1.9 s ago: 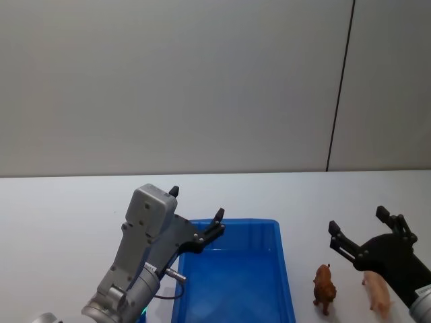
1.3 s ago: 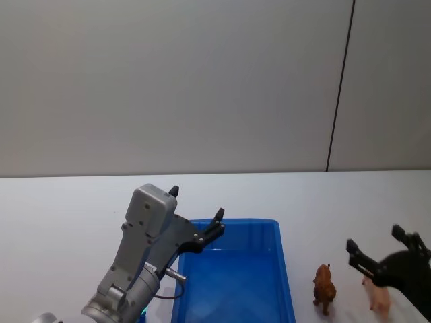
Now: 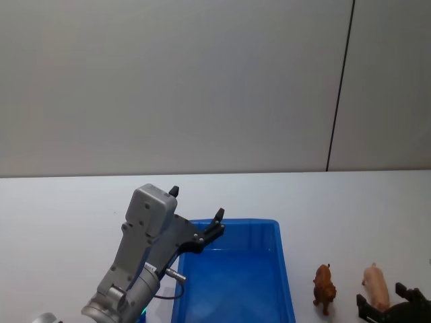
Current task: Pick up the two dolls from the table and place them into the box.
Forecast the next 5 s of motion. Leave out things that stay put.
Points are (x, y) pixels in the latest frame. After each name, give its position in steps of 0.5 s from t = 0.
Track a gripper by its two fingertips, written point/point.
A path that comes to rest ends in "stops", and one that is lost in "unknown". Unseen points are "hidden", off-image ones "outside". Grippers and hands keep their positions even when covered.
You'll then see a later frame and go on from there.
pink toy pig: (376, 289) (376, 282) (371, 266) (345, 234) (300, 223) (266, 259) (232, 296) (219, 310) stops
robot's right gripper: (359, 300)/(397, 288) (365, 303)/(385, 297) (368, 281)/(382, 276) (341, 245)/(355, 238) (294, 232)/(307, 223) (242, 241)/(264, 222) (250, 242)/(282, 216) (283, 254)/(318, 230) (304, 279)/(340, 257) (308, 298)/(344, 277) (311, 298)/(334, 286)

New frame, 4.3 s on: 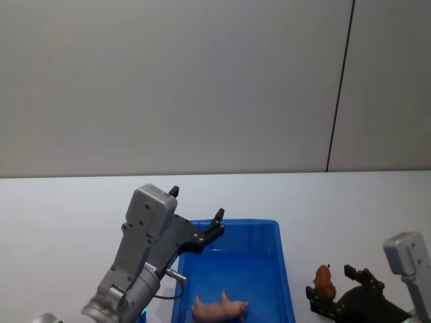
brown toy lion: (324, 288) (324, 288) (320, 276) (313, 256) (278, 276) (244, 300) (246, 303) stops
robot's left gripper: (175, 187)/(218, 209) (175, 187)/(218, 209) (175, 187)/(218, 209) (175, 187)/(218, 209) (175, 187)/(218, 209) (175, 187)/(218, 209) (175, 187)/(218, 209) (174, 188)/(218, 210) (148, 205)/(192, 223) (114, 248)/(159, 263) (109, 277)/(153, 291)
robot's right gripper: (308, 291)/(344, 270) (309, 299)/(338, 283) (315, 293)/(331, 285) (309, 271)/(325, 261) (274, 247)/(289, 235) (239, 252)/(266, 229) (259, 252)/(292, 225) (292, 252)/(325, 226) (302, 252)/(336, 226) (305, 251)/(339, 226) (306, 251)/(340, 226)

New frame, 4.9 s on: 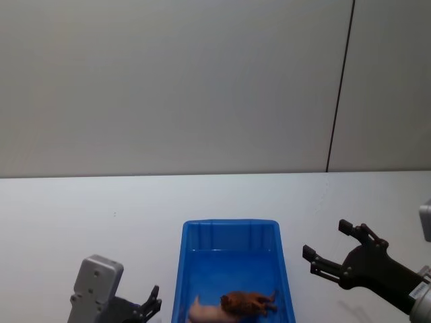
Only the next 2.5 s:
blue toy figure: (133, 316) (133, 316) (134, 315) (143, 299) (171, 260) (199, 232)
robot's left gripper: (108, 272)/(153, 286) (112, 291)/(155, 306) (122, 303)/(152, 313) (133, 290)/(153, 297) (160, 242)/(177, 250) (205, 208)/(236, 225)

